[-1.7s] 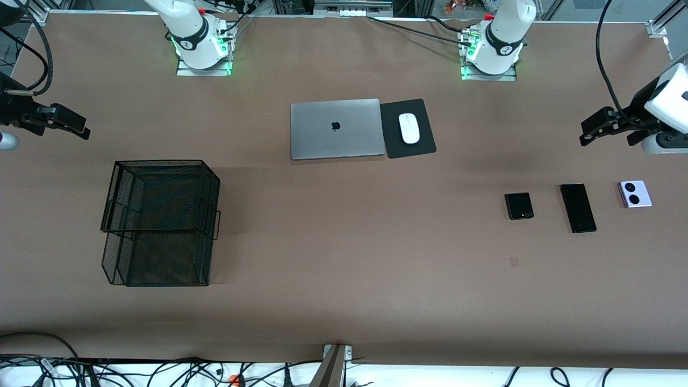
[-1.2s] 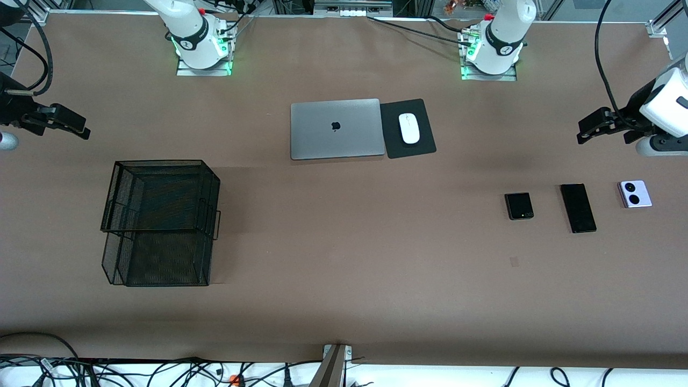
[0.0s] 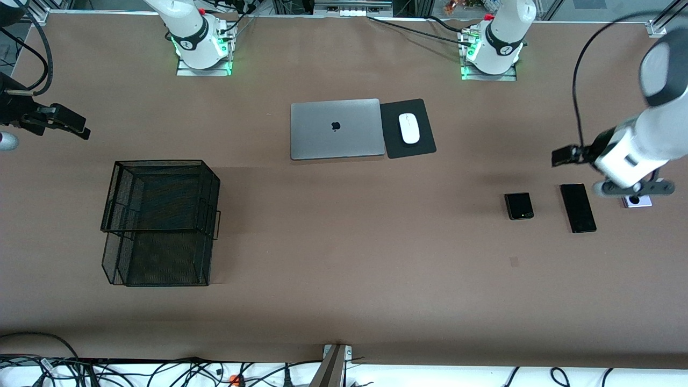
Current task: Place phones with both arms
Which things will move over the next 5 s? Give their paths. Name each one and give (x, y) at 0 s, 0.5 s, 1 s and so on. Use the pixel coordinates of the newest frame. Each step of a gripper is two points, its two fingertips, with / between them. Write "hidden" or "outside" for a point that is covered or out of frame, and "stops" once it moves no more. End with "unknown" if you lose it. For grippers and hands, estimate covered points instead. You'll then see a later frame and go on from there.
small square black phone: (519, 205) (519, 205) (519, 205) (519, 205) (519, 205) (519, 205) (520, 206) (530, 207) (473, 203) (416, 198) (381, 197)
robot's left gripper: (553, 163)/(592, 163) (535, 198)/(568, 198) (520, 206)/(549, 205) (511, 207)/(538, 206) (508, 205)/(535, 204) (507, 205)/(532, 203) (507, 206)/(529, 204) (520, 205)/(543, 204) (510, 204)/(538, 206) (415, 191)/(441, 192) (357, 204)/(381, 204)

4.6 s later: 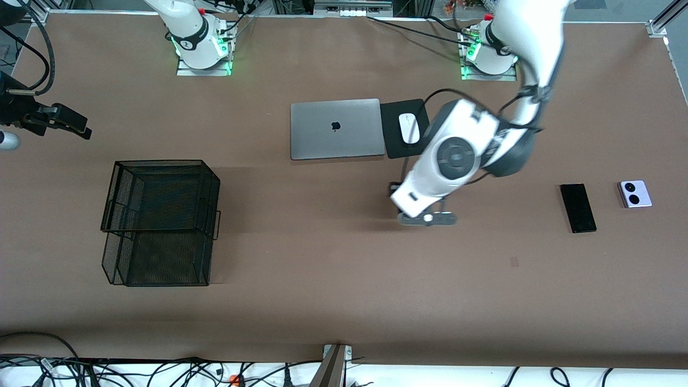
small square black phone: (402, 197) (375, 198) (347, 198) (331, 199) stops
robot's left gripper: (396, 195)/(423, 196) (343, 201)/(367, 202) (320, 192)/(342, 193) (316, 197)/(344, 198) (385, 208)/(418, 202) (495, 207)/(533, 204) (560, 203)/(599, 204) (582, 208)/(616, 209) (570, 206)/(598, 207) (562, 206)/(588, 205) (564, 207)/(585, 206)
robot's right gripper: (45, 132)/(87, 136) (46, 132)/(87, 136) (47, 133)/(89, 136) (48, 133)/(90, 136) (84, 148)/(126, 147) (217, 172)/(255, 172) (308, 171)/(341, 171) (315, 198)/(345, 198) (316, 204)/(344, 204) stops

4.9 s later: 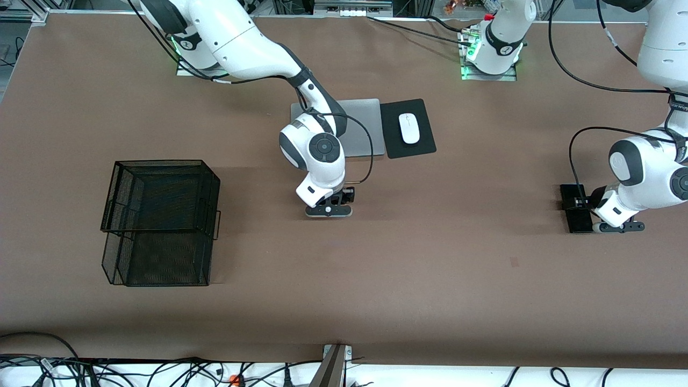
small square black phone: (331, 199) (328, 202) (285, 200) (165, 200) (148, 201) (133, 202) stops
long black phone: (576, 209) (579, 214) (585, 211) (563, 204) hidden hidden hidden (331, 196) stops
robot's left gripper: (564, 207)/(585, 206) (566, 211)/(587, 211) (571, 207)/(595, 209) (549, 201)/(576, 202) (485, 197)/(514, 201) (371, 197)/(396, 200) (326, 196)/(349, 196) (321, 192)/(343, 193) (316, 190)/(341, 192) (346, 198)/(377, 196) (460, 206)/(495, 200)
robot's right gripper: (318, 205)/(341, 205) (312, 207)/(336, 208) (266, 202)/(295, 203) (152, 205)/(183, 203) (115, 206)/(142, 204) (123, 208)/(149, 206) (108, 210)/(141, 208) (98, 202)/(133, 201) (84, 192)/(120, 191) (82, 184)/(120, 185) (150, 180)/(187, 183)

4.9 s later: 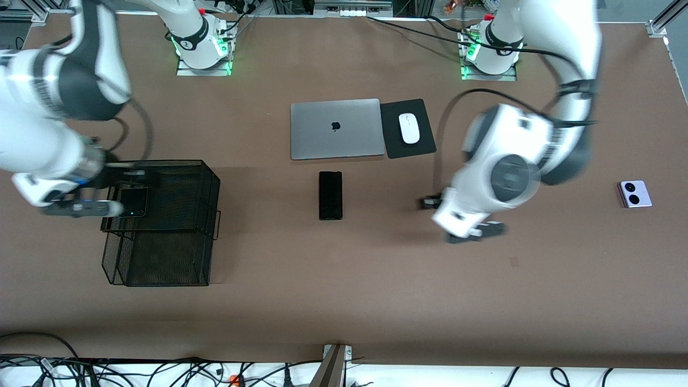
long black phone: (331, 196) (331, 196) (331, 196) (331, 196) (331, 196) (331, 196) (330, 198) (327, 194) (280, 192) (209, 188) (160, 187)
lavender flip phone: (635, 193) (635, 193) (635, 193) (635, 193) (635, 193) (635, 193) (635, 193) (636, 193) (640, 196) (630, 202) (583, 209)
robot's left gripper: (426, 204)/(460, 198) (516, 206)/(553, 201) (575, 203)/(610, 197) (623, 206)/(657, 203) (631, 202)/(660, 199) (630, 204)/(658, 203) (623, 201)/(649, 199) (624, 198)/(647, 197) (625, 200)/(648, 198) (636, 204)/(662, 206) (574, 214)/(601, 220)
robot's right gripper: (120, 183)/(157, 184) (237, 175)/(273, 179) (316, 167)/(348, 172) (319, 185)/(348, 188) (317, 192)/(344, 194) (318, 193)/(344, 195) (320, 196)/(342, 196) (315, 189)/(340, 191) (272, 180)/(302, 182) (168, 185)/(200, 185) (150, 183)/(178, 182)

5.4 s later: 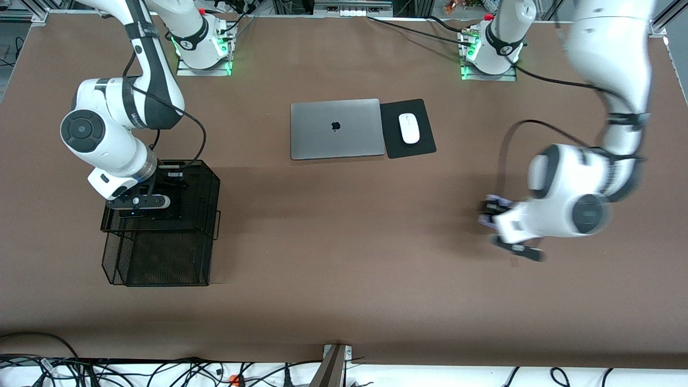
lavender flip phone: (496, 211) (423, 205) (350, 199) (327, 196) stops
robot's left gripper: (486, 212)/(510, 221) (382, 202)/(406, 208) (322, 199)/(345, 199) (312, 199)/(339, 200) (360, 193)/(391, 195) (441, 200)/(476, 210) (534, 185)/(580, 189) (582, 162)/(625, 162) (573, 144)/(617, 145) stops
robot's right gripper: (156, 187)/(182, 187) (160, 195)/(186, 195) (150, 198)/(184, 198) (125, 184)/(163, 184) (119, 174)/(158, 175) (210, 174)/(245, 180) (302, 164)/(336, 169) (316, 180)/(348, 184) (312, 196)/(340, 198) stops

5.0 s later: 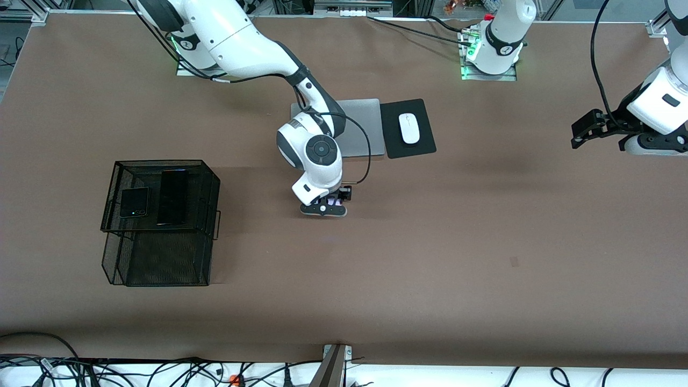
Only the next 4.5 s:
lavender flip phone: (327, 196) (329, 195) (291, 199) (229, 206) (143, 236) (137, 253) (152, 265) (158, 263) stops
robot's right gripper: (315, 200)/(339, 202) (316, 200)/(340, 202) (305, 181)/(335, 184) (213, 205)/(246, 207) (121, 238)/(155, 231) (122, 267)/(152, 261) (137, 269)/(165, 265) (139, 267)/(170, 265) (98, 239)/(136, 236) (67, 175)/(108, 174)

